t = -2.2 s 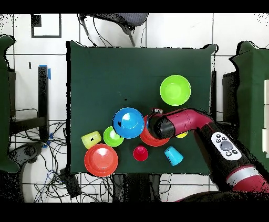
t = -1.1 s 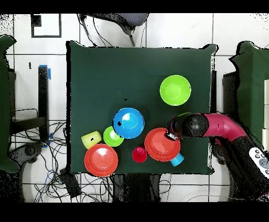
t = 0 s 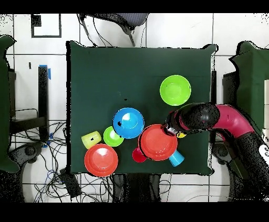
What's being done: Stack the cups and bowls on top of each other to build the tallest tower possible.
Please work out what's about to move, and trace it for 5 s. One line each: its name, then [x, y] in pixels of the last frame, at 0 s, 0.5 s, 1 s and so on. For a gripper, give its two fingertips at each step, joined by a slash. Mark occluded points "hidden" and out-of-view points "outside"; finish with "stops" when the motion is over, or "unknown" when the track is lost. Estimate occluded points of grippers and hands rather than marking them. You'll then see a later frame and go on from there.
red bowl: [158, 142] [157, 140] [152, 137] [144, 130] [140, 124] [140, 123] [136, 123] [131, 122] [128, 123] [122, 121] [116, 117]
blue bowl: [128, 123] [128, 123] [128, 123] [128, 123] [128, 123] [128, 123] [128, 123] hidden hidden hidden [120, 118]
gripper: [162, 126]/[162, 126] [161, 124]/[161, 124] [156, 122]/[156, 122] [148, 115]/[148, 115] [145, 109]/[145, 109] [145, 108]/[145, 108] [141, 107]/[141, 107] [135, 107]/[135, 107] [132, 108]/[132, 108] [127, 108]/[127, 108] [125, 105]/[125, 105]

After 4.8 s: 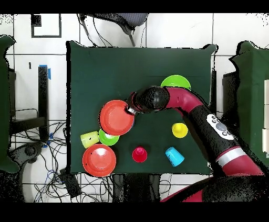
red bowl: [116, 118] [116, 116] [117, 107] [120, 107] [123, 108] [136, 110] [147, 107] [149, 107] stops
blue bowl: [120, 119] [119, 117] [119, 115] [121, 117] [123, 117] [129, 120] [131, 121] stops
gripper: [125, 106]/[125, 106] [126, 105]/[126, 104] [129, 109]/[133, 102] [132, 111]/[136, 104] [134, 111]/[138, 104] [146, 116]/[150, 109] [158, 119]/[162, 113] [155, 112]/[160, 105] [142, 104]/[147, 98] [130, 107]/[135, 102] [132, 109]/[137, 104]

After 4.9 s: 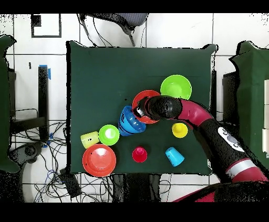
blue bowl: [132, 121] [132, 121] [131, 121] [129, 123] [125, 126] [126, 138] [127, 142] stops
small green bowl: [109, 135] [109, 135] [109, 135] [108, 135] [105, 134] [103, 134] stops
pale yellow-green cup: [90, 139] [90, 139] [90, 139] [88, 138] [86, 134] [85, 118] [88, 105] [89, 100] [88, 103] [86, 112] [84, 125]
red cup: [140, 155] [140, 155] [140, 155] [140, 155] [140, 155] [142, 157] [148, 162] [150, 163] stops
gripper: [131, 109]/[137, 103] [131, 110]/[136, 105] [124, 113]/[128, 108] [120, 119]/[124, 113] [118, 132]/[122, 126] [119, 147]/[122, 141] [126, 149]/[129, 142] [128, 147]/[131, 140] [127, 143]/[130, 137] [121, 137]/[124, 131] [122, 134]/[125, 128]

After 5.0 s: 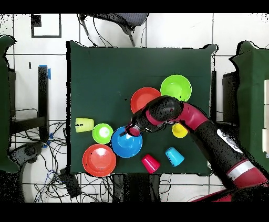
pale yellow-green cup: [84, 125] [85, 127] [85, 119] [86, 112] [86, 110] [85, 115] [84, 120] [84, 120] [85, 116] stops
gripper: [121, 134]/[125, 128] [130, 130]/[134, 124] [142, 120]/[147, 113] [148, 111]/[152, 105] [140, 108]/[145, 101] [130, 109]/[134, 102] [130, 112]/[133, 105] [133, 114]/[137, 107] stops

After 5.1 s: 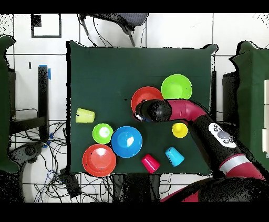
gripper: [134, 113]/[138, 107] [135, 113]/[139, 107] [137, 113]/[142, 106] [143, 112]/[148, 106] stops

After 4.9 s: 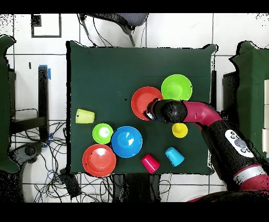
red bowl: [148, 103] [148, 103] [148, 103] [148, 103] [148, 103] [148, 103] [148, 103] [148, 103] [147, 103] [142, 101] [132, 101]
gripper: [144, 111]/[149, 105] [144, 111]/[149, 105] [144, 111]/[149, 105] [144, 111]/[149, 105] [144, 110]/[149, 104] [141, 109]/[146, 103] [139, 111]/[144, 105] [135, 109]/[140, 103] [126, 108]/[131, 102] [121, 111]/[126, 106] [124, 116]/[129, 110]

